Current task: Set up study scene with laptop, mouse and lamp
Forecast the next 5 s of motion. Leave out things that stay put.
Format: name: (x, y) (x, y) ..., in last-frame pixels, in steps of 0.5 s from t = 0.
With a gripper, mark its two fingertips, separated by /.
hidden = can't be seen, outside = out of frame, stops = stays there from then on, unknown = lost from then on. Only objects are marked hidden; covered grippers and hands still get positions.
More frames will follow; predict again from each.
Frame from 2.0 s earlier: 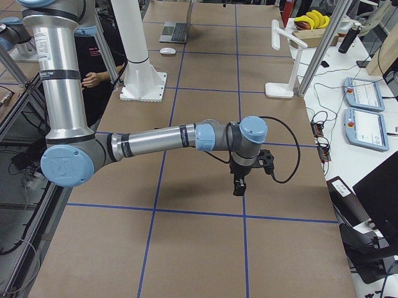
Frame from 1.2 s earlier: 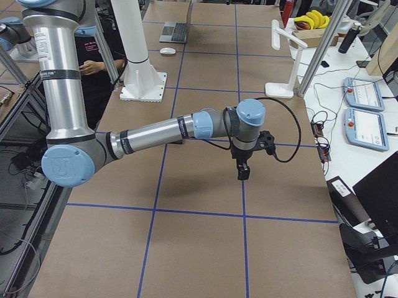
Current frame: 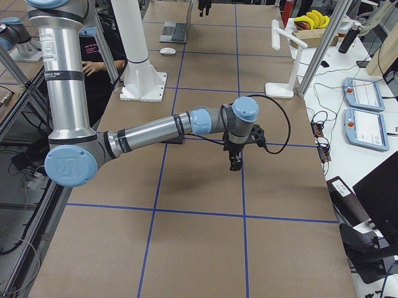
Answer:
robot's left gripper: (203, 18)/(196, 19) (197, 22)/(188, 21) (195, 21)/(185, 20) (189, 19)/(180, 17) stops

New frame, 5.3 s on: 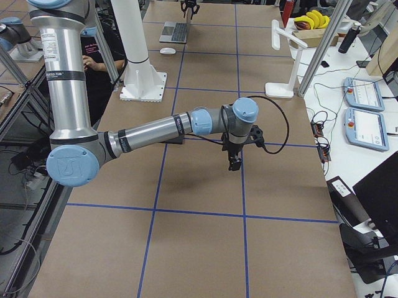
grey laptop: (177, 29) (177, 29) (177, 29) (177, 30) (181, 31) (185, 32) (194, 35) (207, 38) (215, 46) (218, 52) (221, 56)
robot's left gripper: (189, 19)/(183, 18) (190, 18)/(185, 17) (188, 17)/(187, 17) (189, 16)/(188, 16) (192, 14)/(191, 14) (196, 13)/(195, 13) (204, 15)/(204, 15) (218, 15)/(217, 15) (225, 21)/(225, 22) (229, 31)/(228, 31) (233, 38)/(232, 38)

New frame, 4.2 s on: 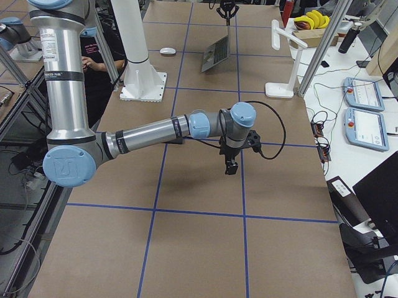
grey laptop: (217, 50) (219, 54) (222, 58) (224, 61) (227, 63) (230, 65) (229, 66) stops
robot's left gripper: (227, 26)/(226, 26) (230, 34)/(229, 34) (235, 39)/(234, 39) (239, 41)/(238, 41) (243, 45)/(242, 45) (243, 47)/(243, 48) (242, 49)/(241, 50) (241, 51)/(240, 51) (243, 50)/(239, 51) (245, 45)/(235, 46) (243, 28)/(230, 32)

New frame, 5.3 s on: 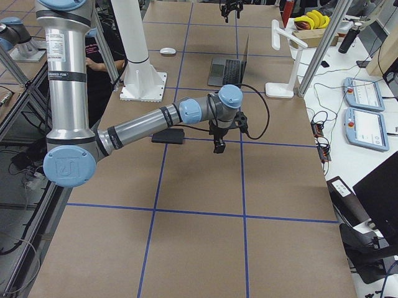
robot's left gripper: (237, 19)/(226, 23) (227, 14)/(221, 19) (220, 15)/(218, 20) (219, 17)/(217, 22) (218, 17)/(216, 22) stops
robot's right gripper: (212, 136)/(217, 153) (197, 126)/(199, 141) (184, 126)/(185, 140) (176, 127)/(176, 141) (171, 132)/(171, 144) (170, 135)/(169, 145) (168, 138)/(168, 145) (167, 140)/(167, 142) (168, 140)/(168, 142) (168, 141)/(168, 142) (170, 140)/(170, 140)

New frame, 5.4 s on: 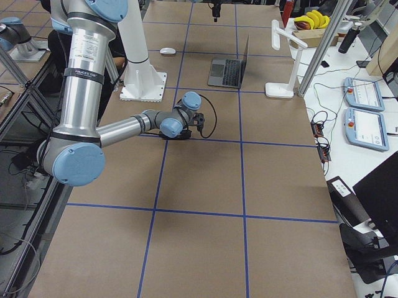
black mouse pad: (175, 132) (196, 118) (213, 106) (225, 97) (234, 92) (234, 97) (233, 102) stops
robot's left gripper: (217, 17)/(214, 21) (216, 17)/(213, 21) (215, 17)/(213, 21) (214, 18)/(214, 21) (214, 18)/(214, 21) (214, 18)/(214, 21) (213, 19)/(213, 23) (204, 30)/(204, 34) (189, 34)/(187, 39) (179, 37)/(177, 43) (172, 42)/(170, 48)
robot's right gripper: (178, 131)/(178, 131) (196, 115)/(196, 115) (215, 95)/(215, 95) (229, 86)/(229, 86) (234, 82)/(234, 82) (234, 79)/(235, 85) (233, 75)/(236, 87) (232, 76)/(236, 88) (232, 77)/(237, 90) (232, 79)/(237, 91) (231, 80)/(236, 93)

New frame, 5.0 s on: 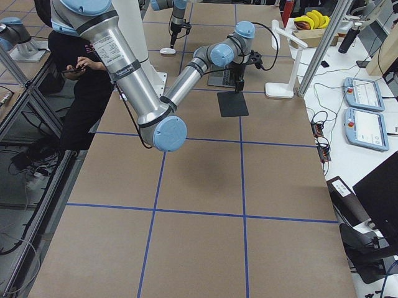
white computer mouse: (168, 51) (168, 51) (168, 51) (168, 51) (168, 51) (168, 51) (174, 52) (181, 54) (188, 55) hidden hidden
robot's left gripper: (172, 42)/(170, 48) (172, 46)/(170, 53) (171, 46)/(169, 53) (169, 47)/(167, 53) (168, 48)/(166, 54) (167, 49)/(166, 54) (168, 48)/(166, 52) (175, 48)/(174, 51) (187, 52)/(186, 56) (205, 58)/(203, 63) (216, 67)/(215, 72)
robot's right gripper: (231, 80)/(236, 93) (231, 81)/(236, 94) (230, 81)/(235, 93) (230, 81)/(235, 93) (230, 81)/(235, 93) (230, 81)/(235, 93) (230, 81)/(235, 93) (232, 80)/(237, 93) (237, 84)/(242, 97) (239, 92)/(243, 105) (240, 95)/(244, 108)

